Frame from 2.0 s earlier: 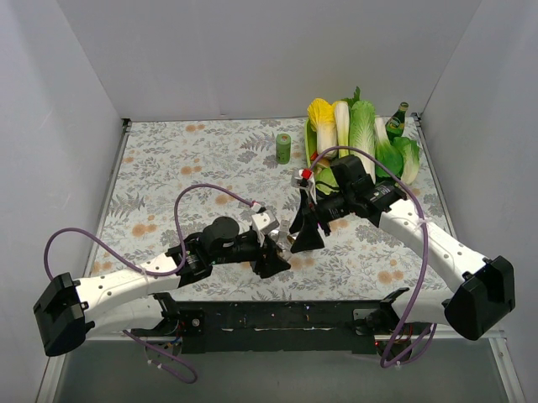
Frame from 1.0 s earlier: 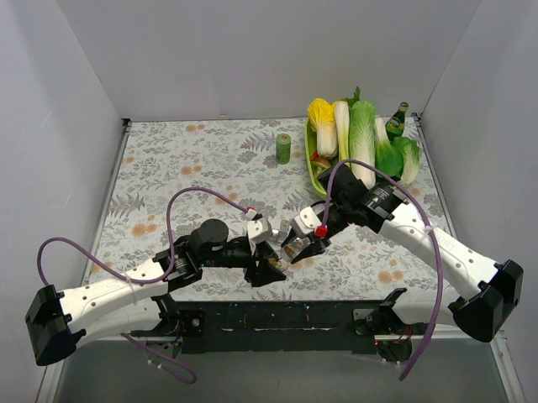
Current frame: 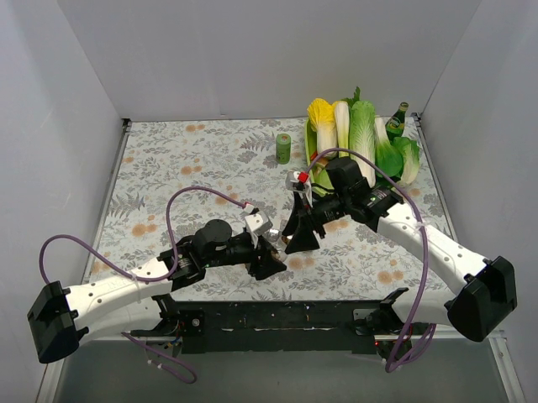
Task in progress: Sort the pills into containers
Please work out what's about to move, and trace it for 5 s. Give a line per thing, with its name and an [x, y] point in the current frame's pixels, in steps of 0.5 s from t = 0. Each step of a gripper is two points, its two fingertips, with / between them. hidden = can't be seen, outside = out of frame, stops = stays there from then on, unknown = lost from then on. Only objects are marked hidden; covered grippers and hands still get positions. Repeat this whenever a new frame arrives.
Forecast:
robot's right gripper: [284, 251]/[282, 235] [283, 249]/[281, 239] [287, 258]/[279, 244] [289, 257]/[277, 229] [283, 252]/[280, 233] [280, 251]/[278, 237] [280, 253]/[276, 241] [282, 260]/[270, 244] [281, 258]/[269, 231] [280, 254]/[276, 244] [285, 254]/[276, 241]

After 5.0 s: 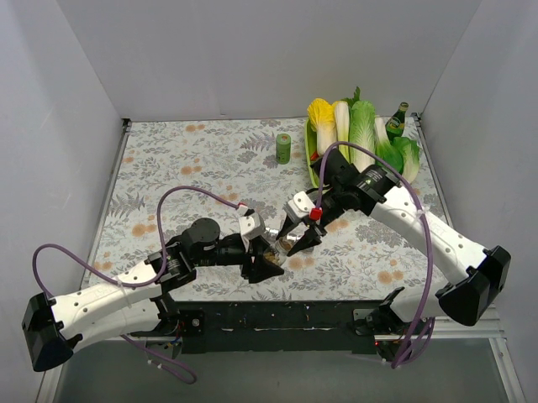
clear pill bottle: [272, 254] [273, 253] [269, 237] [264, 222] [256, 192] [249, 161] [245, 147] [229, 163] [232, 198] [251, 230] [257, 238]
gold bottle lid: [285, 244] [287, 243] hidden hidden hidden hidden [339, 247] stops
robot's left gripper: [280, 256]/[285, 271] [281, 254]/[285, 270] [278, 267]/[282, 282] [266, 246]/[274, 260] [266, 183]/[276, 197] [246, 161]/[253, 185] [273, 193]/[278, 210] [240, 167]/[244, 183] [240, 192]/[245, 208] [260, 233]/[266, 242] [265, 246]/[272, 254]
robot's right gripper: [285, 253]/[276, 240] [288, 252]/[278, 238] [282, 243]/[272, 230] [330, 246]/[332, 235] [334, 254]/[341, 236] [334, 250]/[343, 230] [334, 247]/[344, 227] [333, 248]/[343, 226] [332, 247]/[341, 225] [335, 245]/[344, 222] [337, 242]/[347, 218]

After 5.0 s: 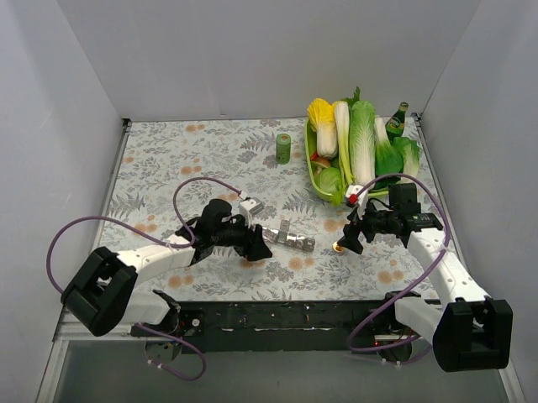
robot's left gripper: [264, 247]/[272, 254] [265, 246]/[273, 254] [263, 247]/[271, 255] [261, 245]/[268, 255] [261, 245]/[267, 256] [262, 242]/[268, 254] [263, 239]/[269, 251] [262, 240]/[269, 253] [262, 237]/[269, 250] stops

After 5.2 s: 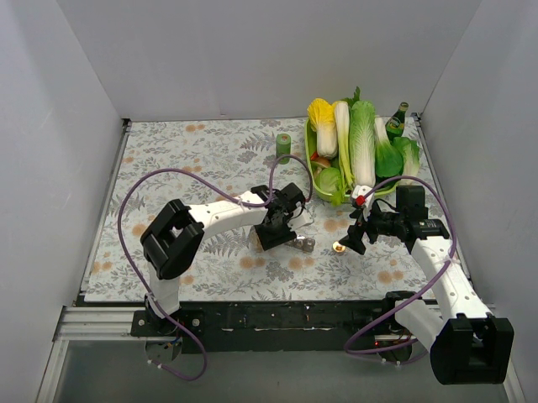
clear pill bottle: [266, 238] [267, 238] [267, 238] [268, 238] [268, 238] [269, 236] [267, 232] [256, 235] [245, 248] [246, 253] [257, 257]
robot's left gripper: [260, 234]/[266, 248] [260, 232]/[266, 246] [260, 233]/[264, 247] [260, 233]/[264, 247] [262, 232]/[267, 246] [261, 230]/[267, 244] [258, 225]/[267, 238] [261, 223]/[269, 238] [254, 242]/[258, 261] [256, 248]/[260, 265] [265, 255]/[268, 271]
robot's right gripper: [339, 241]/[350, 216] [339, 240]/[351, 216] [340, 240]/[351, 216] [340, 240]/[351, 216] [340, 241]/[352, 217] [340, 241]/[352, 217] [340, 241]/[351, 217] [343, 258]/[344, 228] [343, 262]/[335, 236] [342, 259]/[337, 242] [336, 254]/[333, 242]

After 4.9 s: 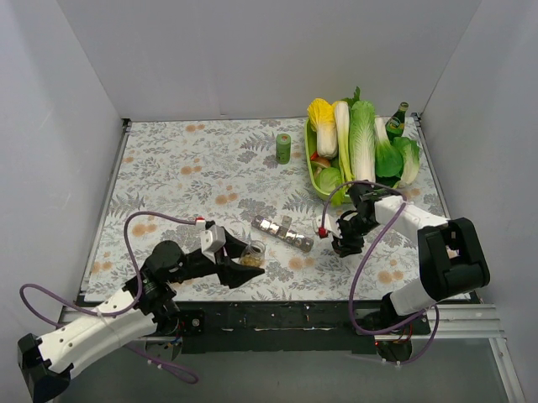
clear pill bottle: [252, 255] [270, 261] [278, 265] [279, 266] [279, 266] [275, 259] [275, 250] [278, 252] [281, 267] [281, 268] [278, 260]
gold bottle lid: hidden [303, 232] [292, 245] [289, 256] [288, 258] [285, 248] [282, 239] [284, 244] [288, 259] [288, 260] [286, 249]
robot's left gripper: [261, 252]/[265, 268] [276, 262]/[278, 276] [286, 266]/[288, 281] [286, 266]/[288, 281] [285, 266]/[288, 281] [277, 256]/[284, 269] [280, 245]/[288, 258] [282, 257]/[286, 272] [287, 269]/[289, 284] [287, 271]/[289, 285] [279, 255]/[286, 268]
robot's right gripper: [339, 256]/[336, 244] [304, 240]/[298, 226] [292, 254]/[284, 241] [292, 264]/[283, 252] [291, 267]/[282, 254] [281, 257]/[280, 247] [279, 257]/[277, 238] [304, 264]/[289, 234] [300, 274]/[280, 252] [291, 269]/[282, 257] [283, 252]/[282, 241]

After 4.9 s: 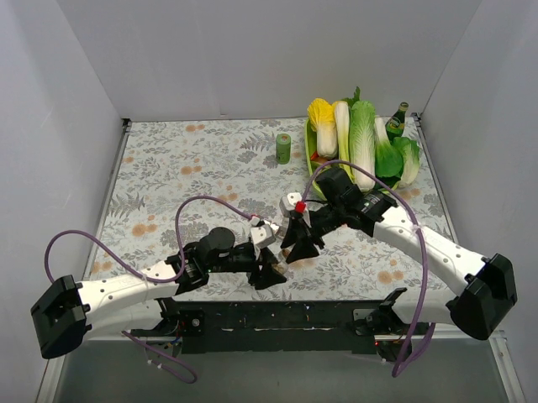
clear pill bottle: [277, 264] [279, 244] [285, 260] [287, 266] [284, 259] [280, 243] [276, 248] [282, 264] [284, 270] [277, 243] [280, 250]
gold bottle lid: [286, 254] [287, 233] [292, 253] [295, 259] [292, 250] [286, 234] [283, 239] [289, 256] [292, 262] [283, 231] [288, 241]
robot's left gripper: [282, 262]/[287, 276] [284, 241]/[292, 254] [288, 262]/[292, 276] [292, 269]/[293, 283] [289, 260]/[293, 274] [281, 237]/[291, 249] [281, 250]/[286, 265] [290, 273]/[290, 287] [291, 270]/[292, 285] [281, 236]/[291, 247] [284, 248]/[289, 263]
robot's right gripper: [285, 261]/[281, 249] [284, 243]/[285, 229] [303, 254]/[287, 224] [302, 276]/[286, 255] [293, 265]/[286, 252] [286, 247]/[287, 233] [304, 253]/[291, 223] [303, 280]/[281, 254] [292, 272]/[283, 259] [276, 231]/[277, 223] [296, 249]/[282, 219]

